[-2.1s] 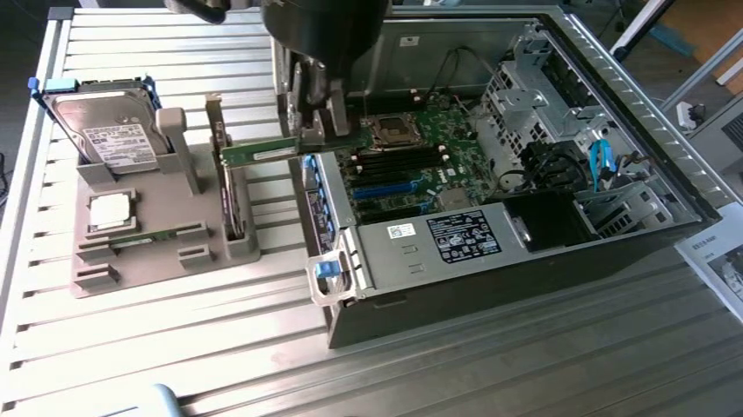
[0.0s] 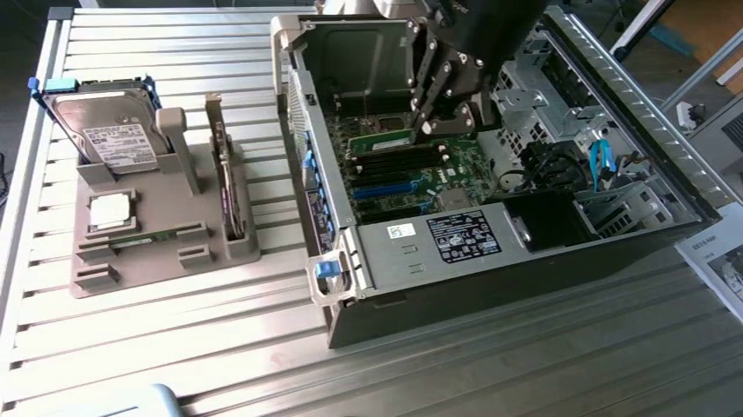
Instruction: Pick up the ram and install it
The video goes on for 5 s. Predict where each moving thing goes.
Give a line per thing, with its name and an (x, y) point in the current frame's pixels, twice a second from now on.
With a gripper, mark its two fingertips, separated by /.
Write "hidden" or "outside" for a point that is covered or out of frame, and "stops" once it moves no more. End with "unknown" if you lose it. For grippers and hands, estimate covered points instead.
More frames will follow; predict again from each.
green RAM stick: (407, 139) (437, 137) (466, 135) (491, 133) (498, 133) (502, 132) (496, 135) (491, 137) (479, 140) (468, 139) (459, 138)
gripper: (389, 196)/(390, 200) (421, 198)/(422, 202) (450, 200)/(451, 203) (489, 203)/(490, 207) (495, 204)/(497, 207) (495, 204)/(497, 207) (495, 205)/(496, 208) (487, 210)/(488, 213) (476, 215)/(477, 218) (466, 215)/(467, 218) (456, 213)/(457, 216)

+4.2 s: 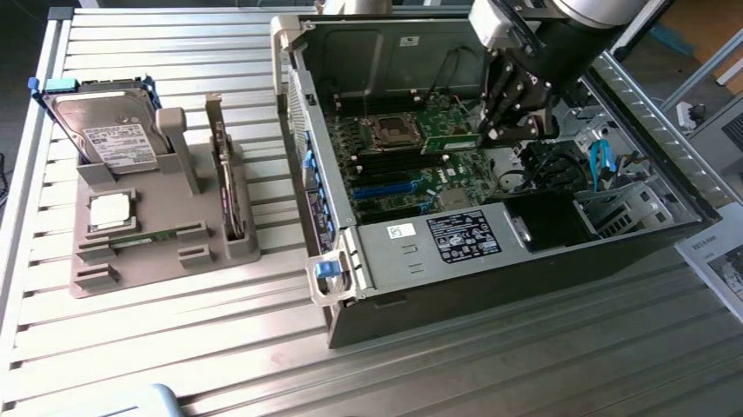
green RAM stick: (474, 140) (464, 139) (453, 139) (441, 143) (432, 142) (424, 142) (416, 143) (412, 145) (409, 148) (405, 154) (404, 155)
gripper: (471, 215)/(471, 218) (463, 214)/(464, 217) (451, 213)/(451, 216) (439, 217)/(439, 220) (435, 216)/(435, 218) (426, 215)/(426, 217) (418, 218)/(418, 220) (415, 219)/(415, 222) (412, 221)/(413, 223) (410, 228)/(410, 230) (410, 230)/(410, 232)

